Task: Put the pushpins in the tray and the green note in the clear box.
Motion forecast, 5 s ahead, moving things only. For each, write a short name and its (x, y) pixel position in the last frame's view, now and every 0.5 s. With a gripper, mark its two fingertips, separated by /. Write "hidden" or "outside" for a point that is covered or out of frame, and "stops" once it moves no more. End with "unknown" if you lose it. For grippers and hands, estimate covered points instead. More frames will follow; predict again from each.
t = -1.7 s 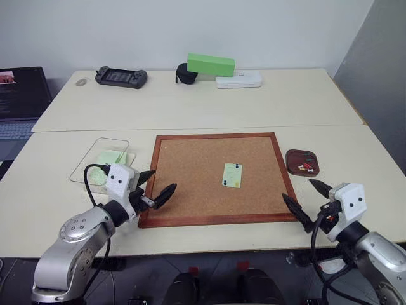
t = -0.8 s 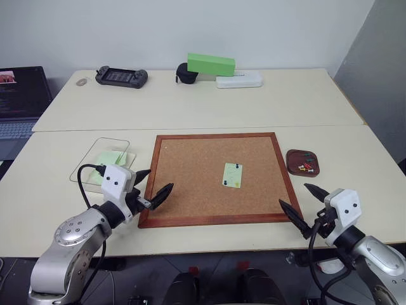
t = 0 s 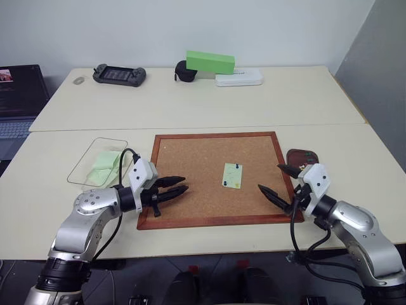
blue pushpin: (237, 166) (238, 166) (238, 166) (237, 165) (237, 164) (237, 160) hidden hidden hidden hidden (297, 159)
left gripper: (186, 179)/(188, 187) (194, 187)/(195, 191) (199, 192)/(199, 194) stops
right gripper: (258, 184)/(277, 165) (241, 178)/(259, 160) (231, 173)/(247, 157) (232, 168)/(240, 160) (233, 164)/(235, 161) (234, 159)/(235, 158) (258, 147)/(260, 145) (287, 149)/(289, 147) (295, 161)/(301, 156) (274, 175)/(281, 165) (252, 190)/(261, 174)

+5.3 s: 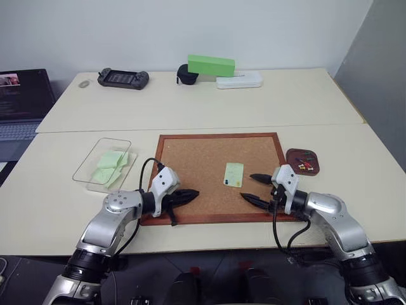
yellow pushpin: (238, 184) (237, 184) (236, 183) (235, 182) hidden hidden hidden hidden (296, 154) stops
right gripper: (240, 193)/(250, 175) (231, 192)/(240, 175) (231, 186)/(234, 178) (232, 182)/(233, 180) (231, 175)/(232, 173) (235, 172)/(235, 170) (288, 146)/(290, 144) (296, 153)/(299, 151) (295, 157)/(304, 153) (283, 163)/(300, 154) (238, 189)/(251, 167)

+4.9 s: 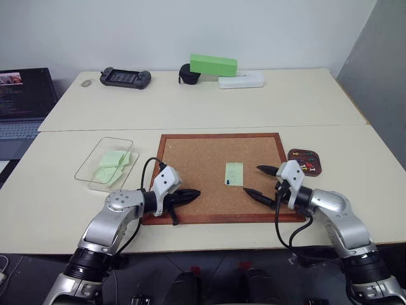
blue pushpin: (228, 182) (228, 182) (227, 181) (226, 181) (230, 171) (235, 178) (228, 188) (223, 192) (220, 188) (232, 167) hidden
green note: (234, 174) (234, 174) (234, 174) (234, 174) (238, 168) (243, 170) (234, 173) (228, 174) (224, 179) (213, 176) (232, 175)
left gripper: (200, 192)/(200, 193) (200, 193)/(200, 194) (200, 193)/(200, 194) (200, 193)/(200, 194) (201, 192)/(201, 193) (209, 171)/(207, 174) (222, 169)/(218, 173) (228, 174)/(224, 178) (225, 180)/(223, 183) (214, 175)/(213, 177) (231, 174)/(231, 175)
right gripper: (243, 188)/(256, 166) (219, 191)/(230, 170) (219, 186)/(226, 173) (220, 180)/(222, 176) (224, 170)/(225, 167) (229, 178)/(230, 175) (222, 190)/(222, 186) (216, 194)/(216, 190) (213, 189)/(213, 185) (227, 167)/(227, 163) (284, 140)/(285, 137)

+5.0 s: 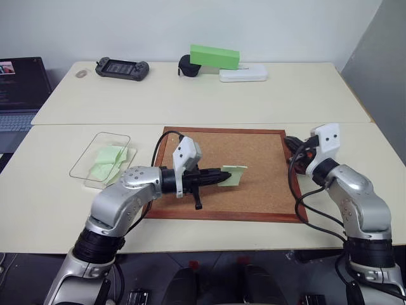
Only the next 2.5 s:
green note: (232, 175) (241, 175) (241, 175) (187, 156) (134, 137) (103, 135)
left gripper: (231, 174)/(231, 175) (240, 173)/(240, 175) (240, 174)/(240, 175) (187, 155)/(187, 157) (133, 137)/(134, 138) (103, 135)/(105, 136)
right gripper: (284, 140)/(285, 137) (304, 151)/(307, 149) (296, 150)/(320, 146) (264, 162)/(283, 146) (232, 175)/(247, 147) (216, 180)/(229, 146)

